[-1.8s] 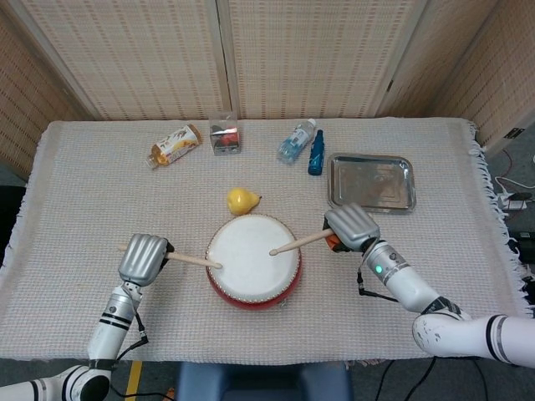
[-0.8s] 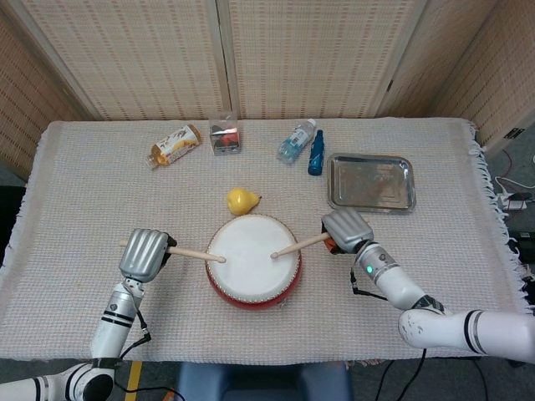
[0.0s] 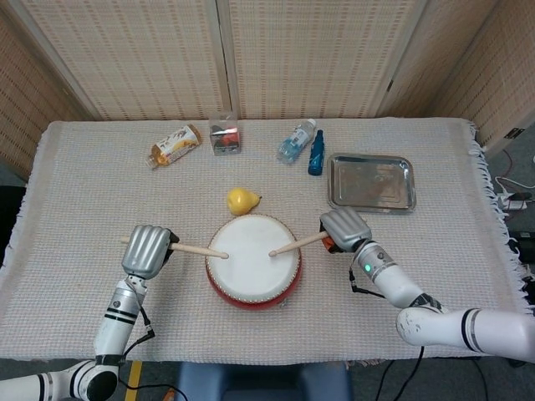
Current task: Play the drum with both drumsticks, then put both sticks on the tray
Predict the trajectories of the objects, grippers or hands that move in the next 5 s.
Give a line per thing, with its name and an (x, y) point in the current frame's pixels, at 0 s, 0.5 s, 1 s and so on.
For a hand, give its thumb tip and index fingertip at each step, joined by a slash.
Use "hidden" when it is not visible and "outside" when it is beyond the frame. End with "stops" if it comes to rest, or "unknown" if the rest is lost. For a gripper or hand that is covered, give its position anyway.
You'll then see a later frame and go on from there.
wooden drumstick: (175, 247) (183, 256) (180, 251) (182, 253) (174, 246) (172, 247) (156, 246) (148, 249) (137, 247) stops
wooden drumstick: (316, 238) (307, 230) (310, 238) (310, 232) (313, 238) (317, 228) (337, 214) (376, 192) (380, 186) (380, 191) (381, 180)
left hand: (171, 247)/(166, 243) (181, 255)/(176, 251) (178, 251)/(173, 246) (180, 253)/(175, 249) (171, 247)/(167, 243) (169, 248)/(164, 244) (153, 246)/(148, 243) (146, 249)/(141, 246) (134, 248)/(129, 245) stops
right hand: (324, 238)/(332, 241) (315, 232)/(324, 234) (318, 239)/(326, 242) (317, 234)/(326, 236) (320, 240)/(328, 242) (323, 231)/(332, 234) (341, 217)/(350, 220) (380, 195)/(387, 198) (384, 191)/(389, 193) (382, 199)/(387, 160) (376, 199)/(378, 149)

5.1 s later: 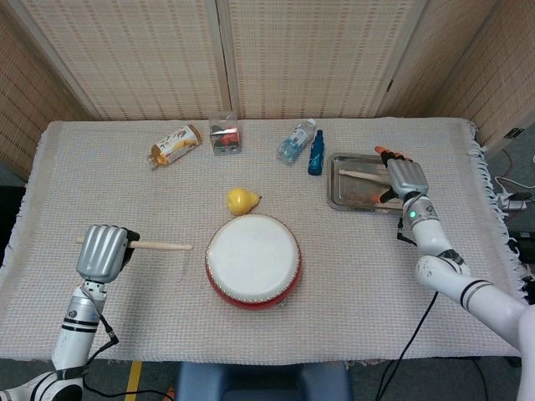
wooden drumstick: (135, 244) (168, 241) (198, 238) (215, 237) (222, 238) (227, 238) (228, 238) (227, 238) (227, 237) (226, 236) (225, 233)
wooden drumstick: (381, 179) (380, 177) (378, 187) (377, 197) (375, 205) stops
left hand: (132, 244)/(127, 241) (165, 241)/(160, 238) (194, 239)/(189, 236) (211, 238)/(206, 235) (220, 239)/(215, 235) (223, 239)/(218, 235) (225, 239)/(220, 235) (225, 239)/(220, 234) (226, 238)/(221, 233) (225, 238)/(224, 228) (224, 237)/(229, 220)
right hand: (375, 199)/(376, 148) (345, 226)/(339, 179) (304, 243)/(297, 205) (262, 257)/(259, 229) (251, 251)/(250, 228) (247, 248)/(247, 235) (244, 246)/(246, 237) (243, 245)/(246, 236) (242, 243)/(245, 235) (241, 241)/(244, 234) (239, 238)/(243, 231)

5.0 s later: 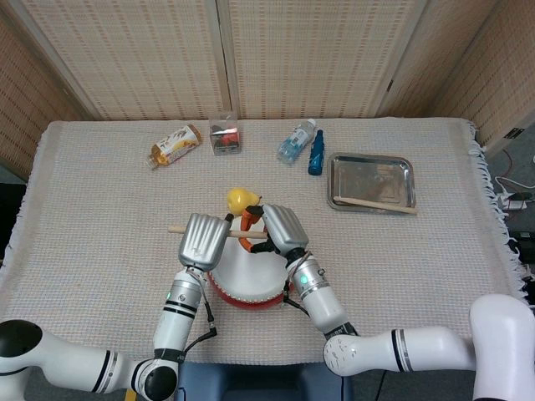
wooden drumstick: (225, 233) (227, 231) (234, 226) (260, 225) (308, 211) (349, 195) (360, 189) (361, 187) (365, 187) (370, 187) (370, 188)
left hand: (224, 237)/(229, 220) (220, 239)/(237, 194) (211, 238)/(229, 191) (186, 236)/(202, 182) (162, 231)/(174, 179) (150, 236)/(161, 185) (143, 237)/(154, 185) (137, 237)/(147, 185) (136, 238)/(145, 186) stops
right hand: (239, 238)/(243, 231) (241, 236)/(245, 231) (244, 234)/(250, 227) (267, 231)/(272, 225) (315, 220)/(321, 213) (354, 204)/(359, 197) (364, 195)/(369, 189) (364, 193)/(369, 187) (370, 194)/(374, 186) (379, 194)/(383, 180) (390, 186)/(396, 150)

